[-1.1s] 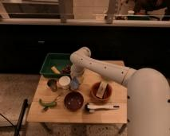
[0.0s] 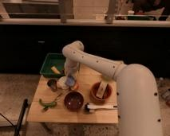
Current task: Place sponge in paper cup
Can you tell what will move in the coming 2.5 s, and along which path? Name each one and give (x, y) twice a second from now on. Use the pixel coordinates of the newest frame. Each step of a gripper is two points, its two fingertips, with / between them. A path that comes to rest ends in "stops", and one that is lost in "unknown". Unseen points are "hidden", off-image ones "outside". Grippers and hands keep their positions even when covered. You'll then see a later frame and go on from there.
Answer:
blue sponge: (70, 81) (67, 81) (65, 81) (63, 81) (62, 80) (61, 80)
robot's right gripper: (71, 79)/(70, 79) (67, 79)/(66, 79) (65, 80)/(64, 80) (64, 81)/(62, 80) (68, 82)/(57, 78) (70, 82)/(54, 77)

